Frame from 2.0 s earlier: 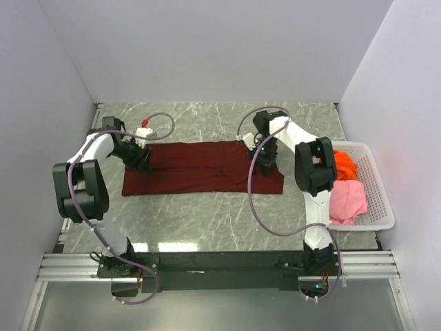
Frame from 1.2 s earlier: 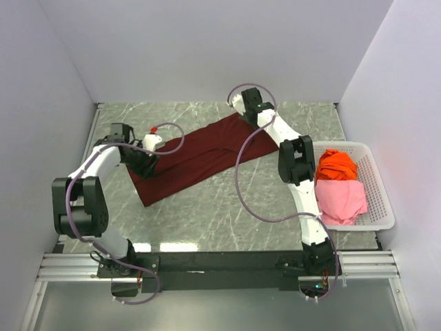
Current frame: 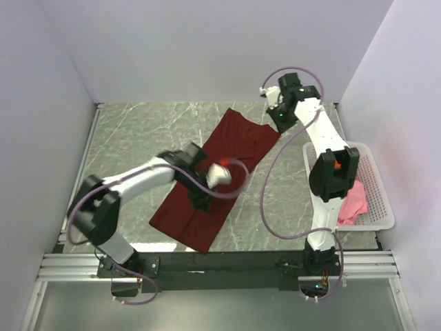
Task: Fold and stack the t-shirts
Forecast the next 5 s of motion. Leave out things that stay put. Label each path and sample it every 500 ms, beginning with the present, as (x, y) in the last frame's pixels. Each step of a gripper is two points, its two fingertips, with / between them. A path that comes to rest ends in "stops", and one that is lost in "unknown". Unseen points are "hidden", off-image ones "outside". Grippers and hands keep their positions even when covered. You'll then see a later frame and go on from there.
dark red t-shirt: (213, 181) (213, 181) (213, 181) (212, 180) (212, 180) (223, 183) (233, 189) stops
robot's left gripper: (206, 200)/(208, 210) (178, 161)/(185, 168) (157, 158)/(165, 161) (155, 166)/(164, 173) (202, 189)/(204, 200) (232, 204)/(232, 213) (235, 181)/(237, 191) (201, 154)/(208, 158) (198, 153)/(205, 156) stops
robot's right gripper: (280, 133)/(281, 132) (264, 144)/(264, 144) (250, 135)/(250, 135) (225, 121)/(225, 121) (248, 93)/(248, 92) (272, 122)/(272, 122) (268, 131)/(268, 131) (246, 146)/(246, 146) (240, 136)/(248, 130) (235, 135)/(242, 129) (234, 138)/(238, 133)

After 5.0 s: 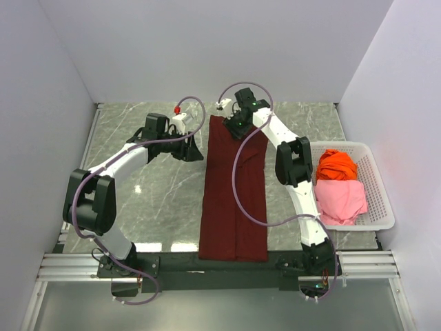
dark red t-shirt: (235, 190) (235, 190) (235, 190) (235, 190) (235, 190) (235, 190) (235, 190) (234, 189) (230, 186) (222, 181) (221, 181)
robot's left gripper: (196, 155)/(203, 158) (196, 156)/(203, 158) (196, 156)/(203, 158) (196, 156)/(203, 159) (196, 156)/(204, 159) (196, 155)/(204, 158) (206, 149)/(213, 151) (216, 154)/(224, 152) (203, 150)/(210, 146) (193, 141)/(204, 139) (180, 130)/(190, 151)
robot's right gripper: (234, 139)/(238, 134) (236, 138)/(236, 138) (235, 134)/(235, 134) (231, 135)/(231, 135) (229, 137)/(229, 137) (228, 137)/(228, 137) (243, 124)/(243, 124) (259, 135)/(259, 135) (253, 130)/(254, 127) (247, 119)/(254, 110) (248, 146)/(255, 124)

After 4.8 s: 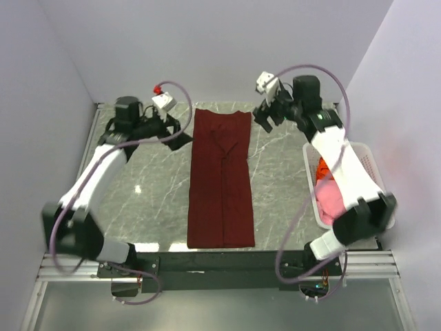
dark red t-shirt: (221, 181) (221, 181) (221, 181) (221, 181) (221, 181) (221, 179) (221, 167) (222, 160) (222, 155) stops
robot's left gripper: (179, 124)/(192, 139) (191, 211)/(184, 236) (195, 235)/(185, 251) (195, 237)/(186, 250) (196, 239)/(193, 243) (195, 239)/(195, 239) (197, 208)/(197, 208) (200, 177)/(200, 177) (200, 160)/(200, 160) (200, 157)/(200, 157) (198, 146)/(198, 155)
robot's right gripper: (254, 120)/(266, 103) (256, 222)/(252, 205) (254, 249)/(248, 239) (249, 244)/(245, 238) (244, 238)/(244, 238) (246, 238)/(246, 238) (247, 208)/(247, 208) (248, 178)/(248, 178) (246, 161)/(246, 161) (245, 159)/(245, 159) (247, 161)/(243, 149)

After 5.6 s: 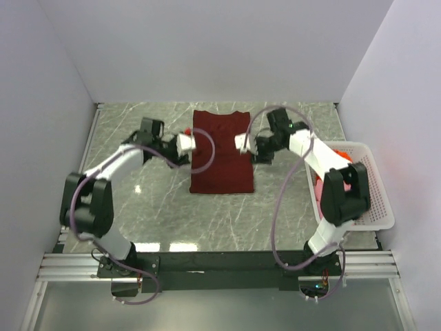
dark red t-shirt: (222, 153) (222, 153) (222, 153) (222, 153) (221, 151) (219, 148) (220, 181) (218, 180) (218, 177) (213, 202) (212, 202)
robot's left gripper: (189, 151)/(191, 163) (198, 181)/(197, 192) (197, 185)/(196, 193) (195, 188)/(193, 195) (193, 183)/(193, 183) (191, 177)/(191, 177) (186, 195)/(186, 195) (188, 162)/(188, 162) (188, 160)/(188, 160) (183, 180)/(183, 180) (182, 173)/(182, 176)
robot's right gripper: (253, 164)/(251, 152) (254, 194)/(251, 185) (252, 193)/(250, 183) (248, 194)/(246, 185) (246, 182)/(246, 182) (246, 167)/(246, 167) (253, 186)/(253, 186) (244, 157)/(244, 157) (239, 155)/(239, 155) (240, 186)/(240, 186) (238, 180)/(237, 177)

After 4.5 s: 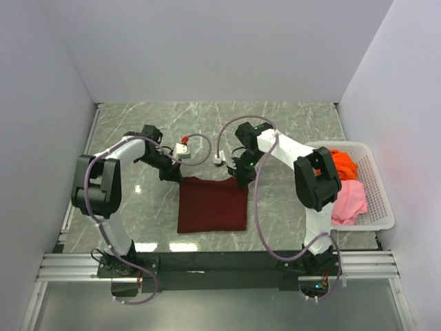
dark red t-shirt: (213, 205) (212, 201) (213, 200) (214, 200) (214, 199) (216, 195) (219, 191) (236, 169) (254, 146) (273, 131) (276, 129)
robot's left gripper: (183, 181)/(183, 181) (182, 172)/(183, 176) (185, 158)/(190, 165) (199, 193)/(205, 190) (198, 191)/(203, 188) (196, 206)/(203, 198) (173, 151)/(183, 147) (161, 153)/(173, 149) (155, 156)/(168, 150) (152, 158)/(165, 151) (152, 159)/(165, 152)
robot's right gripper: (240, 187)/(240, 187) (238, 180)/(237, 175) (240, 163)/(243, 157) (228, 197)/(233, 199) (229, 200)/(234, 200) (233, 208)/(239, 211) (226, 181)/(240, 172) (214, 197)/(228, 185) (244, 154)/(258, 145) (275, 137)/(289, 126) (242, 113)/(256, 103)

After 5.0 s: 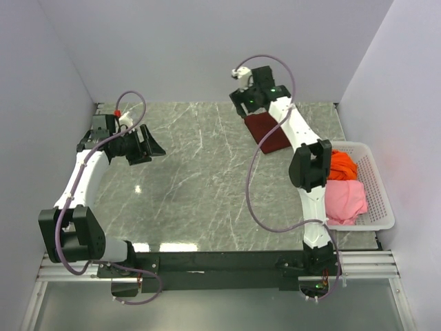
dark red t-shirt: (276, 129) (282, 128) (282, 128) (282, 128) (283, 128) (291, 127) (300, 126) (307, 126) stops
robot's left gripper: (152, 159)/(165, 152) (148, 161)/(162, 154) (148, 162)/(161, 155) (146, 162)/(160, 155) (144, 163)/(158, 156) (145, 164)/(158, 156) (145, 164)/(158, 156) (145, 164)/(158, 156) (144, 163)/(158, 156) (139, 149)/(157, 146) (162, 142)/(181, 146)
robot's right gripper: (239, 113)/(251, 104) (239, 136)/(239, 136) (247, 132)/(247, 132) (250, 135)/(250, 135) (251, 130)/(251, 130) (263, 126)/(263, 126) (276, 123)/(276, 123) (283, 121)/(283, 121) (265, 123)/(265, 123) (247, 114)/(257, 103) (259, 155)/(276, 147)

